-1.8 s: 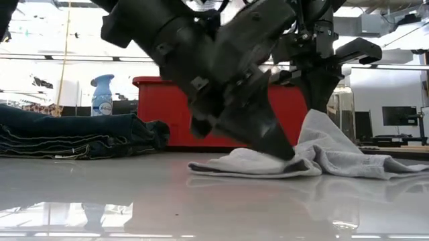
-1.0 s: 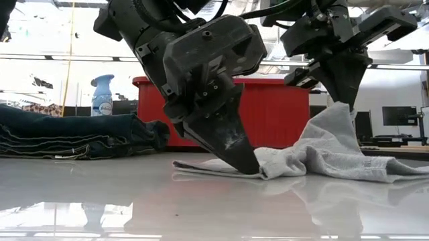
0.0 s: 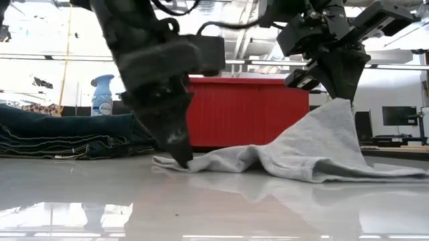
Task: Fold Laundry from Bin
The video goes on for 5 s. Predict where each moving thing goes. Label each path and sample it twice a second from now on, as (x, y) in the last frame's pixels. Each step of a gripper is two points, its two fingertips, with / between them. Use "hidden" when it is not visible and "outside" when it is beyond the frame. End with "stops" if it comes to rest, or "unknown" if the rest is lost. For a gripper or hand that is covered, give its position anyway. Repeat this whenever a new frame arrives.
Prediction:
light grey towel: (308, 151) (307, 152) (306, 152) (304, 153) (303, 153) (302, 153) (302, 153) (302, 151) (282, 137) (256, 130) (233, 125)
robot's left gripper: (189, 166)/(189, 166) (250, 97)/(250, 97) (315, 100)/(320, 99) (320, 101)/(328, 103) (325, 131)/(333, 140) (331, 148)/(339, 159) (327, 172)/(335, 185) (324, 177)/(324, 177) (298, 109)/(298, 109) (251, 77)/(251, 77) (220, 87)/(220, 87)
robot's right gripper: (347, 107)/(345, 108) (338, 107)/(336, 107) (333, 107)/(332, 108) (332, 107)/(330, 108) (328, 107)/(327, 108) (325, 106)/(324, 107) (325, 106)/(324, 107) (325, 106)/(324, 107) (322, 106)/(320, 107) (314, 109)/(313, 109) (308, 109)/(307, 110)

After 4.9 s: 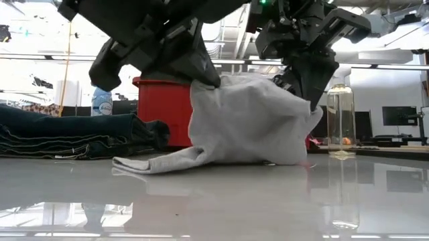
light grey towel: (236, 125) (221, 127) (204, 131) (190, 135) (189, 137) (190, 139) (190, 140) (191, 141) (216, 136) (217, 133) (209, 138)
robot's left gripper: (221, 79)/(221, 79) (215, 79)/(215, 79) (217, 84)/(217, 84) (219, 87)/(219, 87) (219, 95)/(219, 95) (218, 99)/(218, 99) (218, 102)/(218, 102) (218, 103)/(218, 103) (215, 99)/(215, 99) (205, 96)/(205, 96) (201, 108)/(201, 108)
robot's right gripper: (309, 109)/(308, 110) (291, 92)/(290, 93) (270, 117)/(269, 118) (243, 100)/(242, 101) (238, 96)/(228, 103) (207, 133)/(207, 133) (201, 132)/(201, 132) (196, 152)/(196, 152) (223, 164)/(223, 164) (236, 170)/(236, 170) (241, 172)/(241, 172)

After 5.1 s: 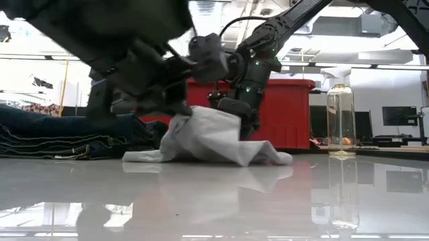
light grey towel: (208, 139) (209, 139) (194, 139) (196, 143) (203, 148) (186, 145) (182, 145) (186, 149) stops
robot's left gripper: (191, 111)/(191, 111) (192, 107)/(192, 107) (168, 96)/(169, 96) (158, 137)/(158, 137) (152, 147)/(152, 147) (161, 118)/(163, 117) (154, 117)/(171, 107) (173, 71)/(188, 56) (187, 109)/(190, 99) (180, 144)/(181, 133) (179, 145)/(180, 137)
robot's right gripper: (242, 173)/(242, 173) (247, 173)/(247, 173) (247, 173)/(247, 173) (249, 174)/(249, 174) (244, 151)/(245, 152) (242, 109)/(244, 113) (243, 103)/(238, 111) (244, 131)/(239, 135) (242, 129)/(236, 133) (236, 127)/(232, 131) (217, 137)/(216, 139)

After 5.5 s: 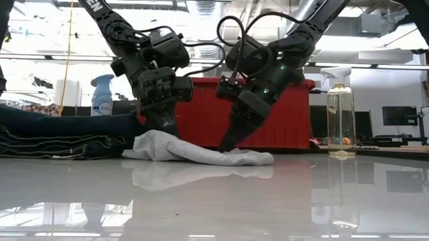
light grey towel: (190, 149) (193, 149) (195, 147) (197, 150) (197, 150) (197, 150) (196, 150) (198, 150) (210, 142) (217, 143) (221, 149)
robot's left gripper: (178, 142)/(178, 141) (186, 133)/(186, 133) (172, 130)/(172, 130) (191, 123)/(191, 123) (199, 110)/(198, 109) (193, 130)/(187, 119) (184, 149)/(178, 138) (184, 145)/(184, 145) (198, 132)/(198, 132) (184, 147)/(184, 147) (189, 146)/(189, 146)
robot's right gripper: (219, 150)/(219, 150) (225, 154)/(225, 154) (233, 161)/(233, 161) (246, 172)/(246, 172) (246, 172)/(246, 172) (242, 170)/(242, 170) (242, 170)/(242, 170) (242, 170)/(242, 170) (244, 171)/(244, 171) (245, 169)/(245, 169) (268, 146)/(268, 146)

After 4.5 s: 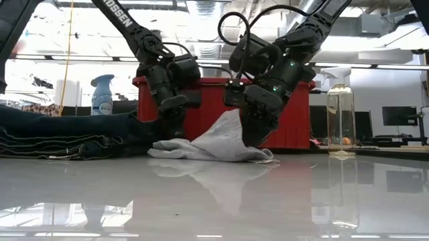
light grey towel: (217, 143) (220, 149) (220, 148) (220, 148) (221, 150) (221, 150) (222, 150) (222, 150) (224, 149) (231, 150) (234, 151)
robot's left gripper: (185, 147)/(185, 147) (188, 146)/(188, 146) (209, 126)/(210, 125) (190, 130)/(193, 127) (205, 121)/(207, 116) (200, 131)/(201, 129) (191, 146)/(193, 144) (184, 155)/(187, 154) (185, 155)/(189, 154) (203, 138)/(207, 135) (216, 112)/(219, 111)
robot's right gripper: (244, 170)/(244, 170) (266, 146)/(266, 147) (273, 111)/(273, 115) (266, 116)/(267, 123) (263, 123)/(266, 129) (256, 140)/(259, 146) (259, 142)/(259, 143) (267, 142)/(268, 142) (271, 144)/(272, 145) (267, 135)/(271, 138) (262, 107)/(261, 110)

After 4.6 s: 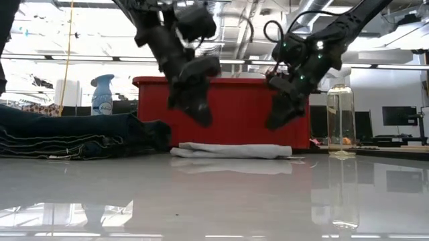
light grey towel: (232, 151) (234, 151) (236, 152) (239, 152) (253, 151) (260, 153) stops
robot's left gripper: (209, 125)/(212, 122) (214, 116)/(216, 115) (219, 133)/(222, 133) (202, 152)/(205, 152) (215, 152)/(220, 151) (257, 108)/(262, 103) (250, 102)/(256, 99) (216, 128)/(219, 125) (213, 143)/(214, 141) (214, 148)/(215, 146) (213, 151)/(213, 150)
robot's right gripper: (265, 127)/(269, 131) (261, 111)/(259, 113) (255, 143)/(254, 142) (268, 154)/(267, 153) (269, 135)/(265, 136) (290, 97)/(286, 102) (321, 116)/(313, 116) (292, 103)/(288, 106) stops

